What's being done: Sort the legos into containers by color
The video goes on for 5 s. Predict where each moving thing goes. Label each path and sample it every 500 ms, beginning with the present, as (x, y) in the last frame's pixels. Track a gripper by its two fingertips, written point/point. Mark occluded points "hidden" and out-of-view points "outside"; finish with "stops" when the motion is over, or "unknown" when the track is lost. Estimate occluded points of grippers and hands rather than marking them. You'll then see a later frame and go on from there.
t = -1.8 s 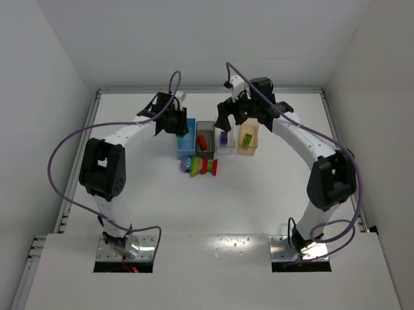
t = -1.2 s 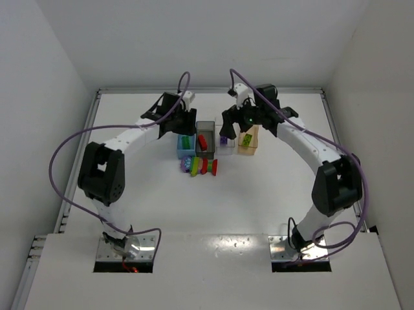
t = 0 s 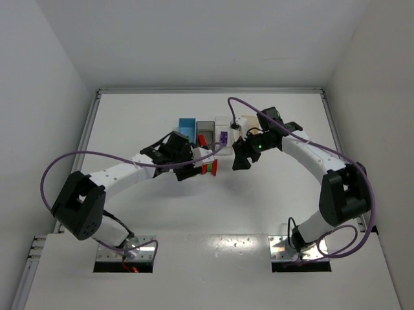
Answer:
red, pink and lime lego stack: (202, 166) hidden hidden hidden hidden hidden (202, 183) (198, 187) (189, 184) (181, 175) (178, 174)
long lime lego brick: (195, 167) (195, 167) (195, 167) (195, 167) (195, 167) (195, 168) (195, 178) (192, 190) (183, 188) (175, 180) (172, 178)
long green lego brick: hidden hidden (191, 165) (191, 165) (191, 166) (191, 167) (192, 176) (188, 189) (179, 190) (172, 182) (170, 180)
purple rounded lego with blue print: hidden hidden (186, 164) (186, 164) (186, 165) (186, 166) (186, 176) (183, 190) (175, 191) (168, 184) (166, 183)
robot's left gripper: (187, 160)/(191, 174) (200, 159)/(202, 175) (210, 158)/(212, 174) (214, 160)/(214, 175) (214, 161)/(214, 176) (212, 163)/(212, 177) (213, 170)/(212, 178) (212, 181)/(214, 188) (193, 171)/(197, 176) (184, 162)/(189, 167) (180, 160)/(185, 165)
robot's right gripper: (233, 168)/(239, 159) (233, 169)/(239, 160) (238, 166)/(247, 156) (248, 153)/(261, 144) (252, 152)/(266, 144) (254, 153)/(268, 145) (256, 153)/(269, 146) (249, 158)/(259, 153) (227, 169)/(237, 161) (220, 167)/(231, 158) (214, 170)/(223, 162)

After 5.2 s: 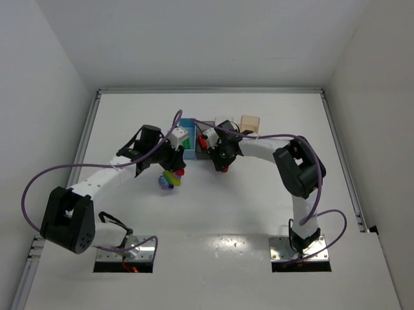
red curved lego brick: (222, 167) (216, 157) (204, 135) (205, 138) (205, 139) (205, 139) hidden hidden hidden hidden hidden
small green lego brick: hidden hidden hidden hidden (168, 146) (163, 137) (162, 133) (159, 133) (157, 135) (153, 132) (157, 127)
red, pink and lime lego stack: (177, 174) (175, 174) (174, 172) (174, 171) (169, 156) (164, 144) (162, 141) (160, 141) (159, 142) (165, 148) (186, 144)
long lime lego brick: (171, 178) (170, 179) (168, 178) (169, 176) (168, 163) (165, 152) (164, 148) (162, 148) (162, 149) (168, 155) (190, 151)
long green lego brick: (169, 180) (167, 181) (166, 180) (167, 178) (166, 166) (166, 156) (165, 152) (164, 152) (164, 154) (170, 159) (193, 156)
purple rounded lego with blue print: (165, 183) (164, 184) (162, 183) (164, 182) (166, 172) (167, 162) (167, 158) (167, 158) (168, 160) (174, 164) (196, 161)
robot's left gripper: (179, 160)/(184, 165) (176, 161)/(181, 165) (173, 159)/(179, 163) (174, 157)/(179, 161) (166, 144)/(171, 145) (159, 135)/(163, 132) (158, 134)/(162, 130) (157, 136)/(161, 132) (154, 136)/(158, 132) (146, 133)/(149, 128) (155, 115)/(160, 113)
robot's right gripper: (217, 170)/(221, 165) (210, 158)/(213, 155) (199, 135)/(202, 133) (197, 141)/(207, 133) (202, 142)/(214, 134) (184, 158)/(196, 151) (167, 161)/(180, 150) (163, 158)/(177, 149) (164, 160)/(170, 156) (173, 169)/(179, 165) (194, 154)/(199, 149)

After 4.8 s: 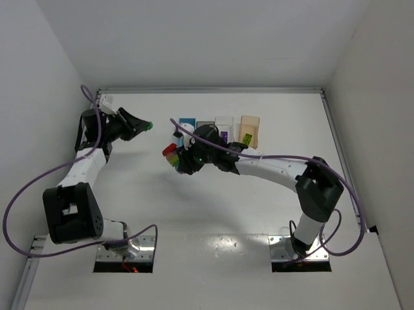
small green lego brick: (148, 126) (170, 128) (183, 134) (183, 138) hidden hidden hidden hidden hidden hidden (183, 139)
red, pink and lime lego stack: (171, 152) (211, 132) (236, 121) (222, 135) (212, 147) (208, 149) (206, 152) (204, 151) (201, 145) (199, 151) (199, 186)
long lime lego brick: (175, 159) (215, 139) (239, 128) (226, 141) (218, 151) (215, 152) (214, 155) (211, 155) (208, 147) (206, 154) (204, 188)
long green lego brick: (177, 163) (217, 143) (240, 132) (229, 146) (222, 155) (219, 156) (217, 159) (218, 165) (225, 175) (234, 178) (236, 168)
purple rounded lego with blue print: (181, 168) (219, 149) (242, 138) (231, 151) (226, 161) (223, 163) (222, 165) (222, 171) (230, 182) (239, 185) (240, 175)
robot's left gripper: (146, 127)/(149, 123) (177, 117)/(183, 117) (179, 130)/(189, 130) (190, 130)/(199, 133) (192, 142)/(192, 146) (200, 148)/(201, 154) (202, 149)/(202, 154) (203, 150)/(203, 153) (198, 139)/(199, 142) (194, 147)/(196, 150) (195, 183)/(199, 187)
robot's right gripper: (179, 167)/(184, 162) (229, 130)/(236, 127) (239, 139)/(245, 136) (229, 152)/(233, 148) (224, 162)/(223, 159) (222, 163)/(221, 160) (220, 166)/(218, 163) (218, 168)/(217, 165) (229, 183)/(227, 180) (238, 186)/(239, 181) (238, 175)/(240, 170)

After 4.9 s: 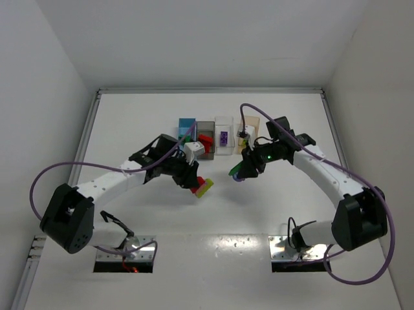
long green lego brick: (236, 169) (238, 166) (237, 169) (233, 173) (229, 172) (227, 172) (226, 172) (225, 172) (223, 169) (215, 160) (191, 137)
purple rounded lego with blue print: (239, 175) (241, 173) (241, 175) (236, 180) (233, 180) (231, 180) (229, 180) (229, 179) (229, 179) (231, 181) (234, 181)
robot's left gripper: (196, 181)/(200, 186) (198, 184)/(205, 193) (202, 173)/(211, 184) (216, 171)/(218, 182) (221, 168)/(221, 178) (223, 168)/(224, 176) (225, 168)/(226, 174) (226, 168)/(226, 172) (227, 169)/(227, 172) (216, 157)/(218, 159) (192, 135)/(197, 137)
robot's right gripper: (237, 176)/(239, 171) (241, 172)/(243, 167) (239, 174)/(242, 169) (235, 180)/(235, 176) (232, 180)/(231, 177) (230, 180)/(228, 176) (228, 180)/(227, 177) (227, 179)/(226, 175) (228, 179)/(226, 176) (230, 184)/(228, 180) (232, 185)/(232, 180)

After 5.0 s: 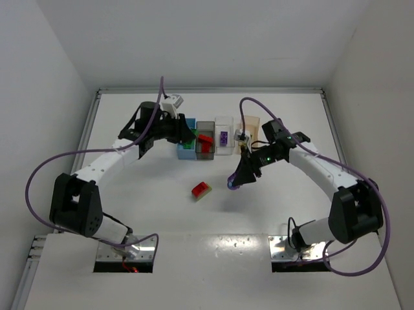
red, pink and lime lego stack: (201, 190) (201, 190) (201, 190) (201, 190) (201, 190) (201, 190) (201, 190) (201, 190) (201, 190) (201, 190) (207, 181)
long lime lego brick: (204, 192) (204, 192) (204, 192) (204, 192) (204, 192) (204, 192) (204, 192) (204, 192) (204, 192) (204, 192) (212, 184)
purple rounded lego with blue print: (234, 181) (235, 169) (236, 167) (231, 143) (226, 130) (223, 134) (221, 136) stops
robot's left gripper: (189, 134)/(195, 136) (179, 137)/(185, 138) (178, 135)/(190, 136) (172, 113)/(189, 117) (167, 123)/(185, 130) (175, 137)/(188, 147) (191, 181)/(198, 194) (194, 187)/(203, 198) (196, 183)/(205, 192) (200, 187)/(204, 192) (209, 166)/(212, 170)
robot's right gripper: (232, 184)/(232, 179) (233, 170)/(235, 166) (234, 167)/(237, 163) (230, 135)/(235, 132) (225, 130)/(230, 128) (221, 133)/(232, 128) (254, 129)/(268, 124) (263, 136)/(278, 132) (262, 137)/(276, 134) (262, 138)/(276, 135) (241, 155)/(248, 151)

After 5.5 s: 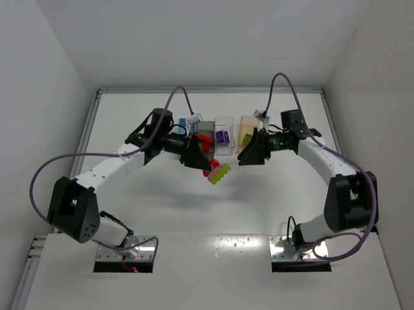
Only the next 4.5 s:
red, pink and lime lego stack: (213, 170) (212, 167) (210, 163) (207, 159) (196, 141) (184, 135) (179, 138) (188, 137) (200, 137) (201, 138)
long lime lego brick: (220, 174) (222, 175) (225, 175) (228, 174) (233, 168) (240, 148) (248, 139) (250, 143) stops
robot's left gripper: (211, 166)/(212, 168) (213, 165)/(213, 167) (213, 166)/(214, 167) (211, 162)/(212, 164) (194, 136)/(197, 139) (174, 133)/(179, 135) (174, 136)/(179, 138) (181, 135)/(185, 137) (196, 132)/(197, 132) (197, 134)/(198, 135)
robot's right gripper: (238, 163)/(237, 158) (231, 173)/(228, 167) (223, 175)/(221, 172) (223, 177)/(222, 173) (228, 178)/(229, 174) (235, 136)/(241, 133) (244, 136)/(250, 133) (228, 139)/(238, 132) (212, 159)/(211, 152) (206, 153)/(203, 146)

